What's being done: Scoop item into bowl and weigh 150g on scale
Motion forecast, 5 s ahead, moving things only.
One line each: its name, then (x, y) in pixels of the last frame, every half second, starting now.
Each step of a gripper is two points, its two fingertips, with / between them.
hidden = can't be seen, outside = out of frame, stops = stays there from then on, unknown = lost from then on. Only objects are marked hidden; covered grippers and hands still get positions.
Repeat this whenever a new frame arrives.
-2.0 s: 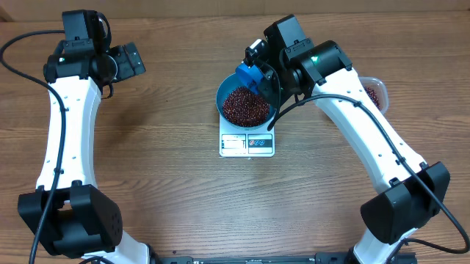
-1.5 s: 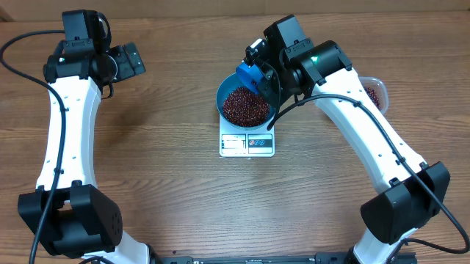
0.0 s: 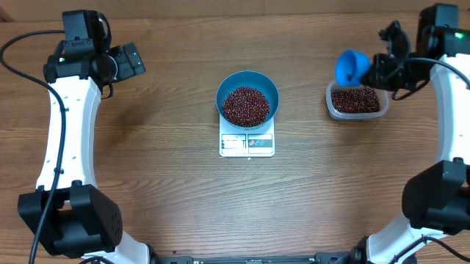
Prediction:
blue measuring scoop: (358, 70) (371, 89) (369, 88) (363, 91) (355, 97) (357, 99) (360, 101) stops
robot's left gripper: (101, 76)/(137, 62) (101, 76)/(137, 62) (101, 76)/(137, 62) (101, 76)/(137, 62) (101, 76)/(137, 62) (101, 76)/(137, 62) (101, 76)/(137, 62) (101, 76)/(137, 62) (118, 71)/(151, 56) (183, 100)/(212, 102) (214, 133)/(237, 143)
robot's right gripper: (363, 82)/(363, 82) (376, 97)/(376, 97) (372, 99)/(372, 99) (367, 102)/(367, 102) (361, 101)/(366, 103) (366, 100)/(382, 105) (376, 94)/(395, 99) (367, 85)/(396, 94) stops

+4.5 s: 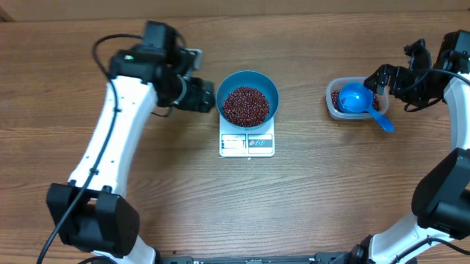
robot's left gripper: (183, 100)/(212, 102) (214, 133)/(237, 143) (219, 147)/(240, 157) (218, 148)/(241, 159) (217, 146)/(241, 157) (216, 148)/(241, 159) (212, 148)/(242, 166) (208, 154)/(239, 168) stops

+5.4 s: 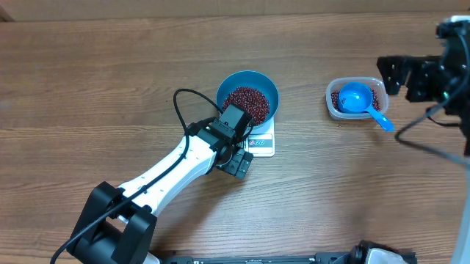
robot's right gripper: (382, 63)/(426, 60) (364, 80)/(402, 77) (321, 129)/(353, 120) (316, 153)/(347, 143) (316, 158)/(347, 148) (322, 161)/(356, 153) (332, 152)/(371, 144) (348, 146)/(386, 147) stops

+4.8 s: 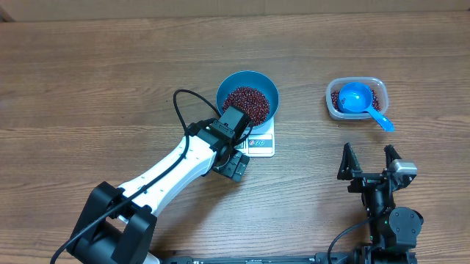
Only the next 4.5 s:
robot's left gripper: (204, 155)/(236, 169) (206, 110)/(243, 128) (153, 117)/(199, 130) (153, 140)/(192, 146) (130, 143)/(171, 149) (128, 146)/(167, 147) (135, 154)/(175, 156) stops

